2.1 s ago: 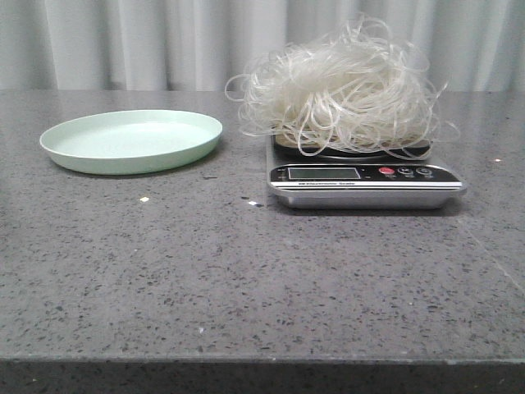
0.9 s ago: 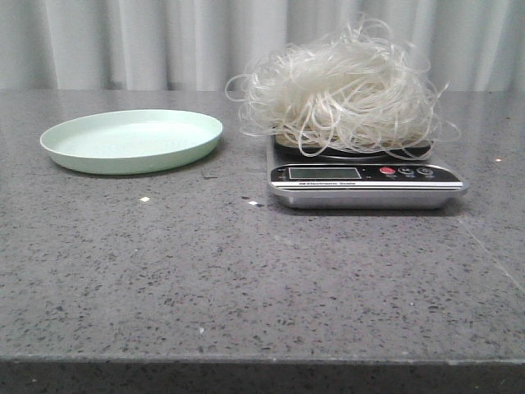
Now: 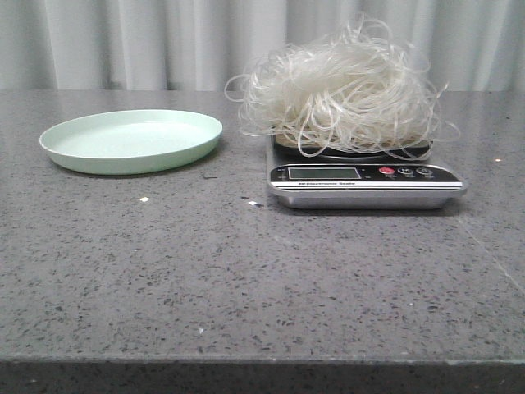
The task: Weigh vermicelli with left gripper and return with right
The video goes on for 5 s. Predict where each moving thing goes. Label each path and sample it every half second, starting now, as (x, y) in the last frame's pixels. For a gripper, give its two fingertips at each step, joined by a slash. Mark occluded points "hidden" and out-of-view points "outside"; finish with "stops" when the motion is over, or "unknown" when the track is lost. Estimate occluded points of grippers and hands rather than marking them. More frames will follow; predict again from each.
white vermicelli bundle: (340, 95) (340, 95) (340, 96) (338, 95) (334, 91) (331, 87) (320, 10) (256, 35) (190, 62) (137, 88) (140, 105)
black gripper: outside outside (354, 43)/(395, 47) (351, 49)/(389, 51) (346, 58)/(378, 58) (340, 67)/(368, 65) outside outside outside (116, 20)/(146, 27) (107, 18)/(155, 30)

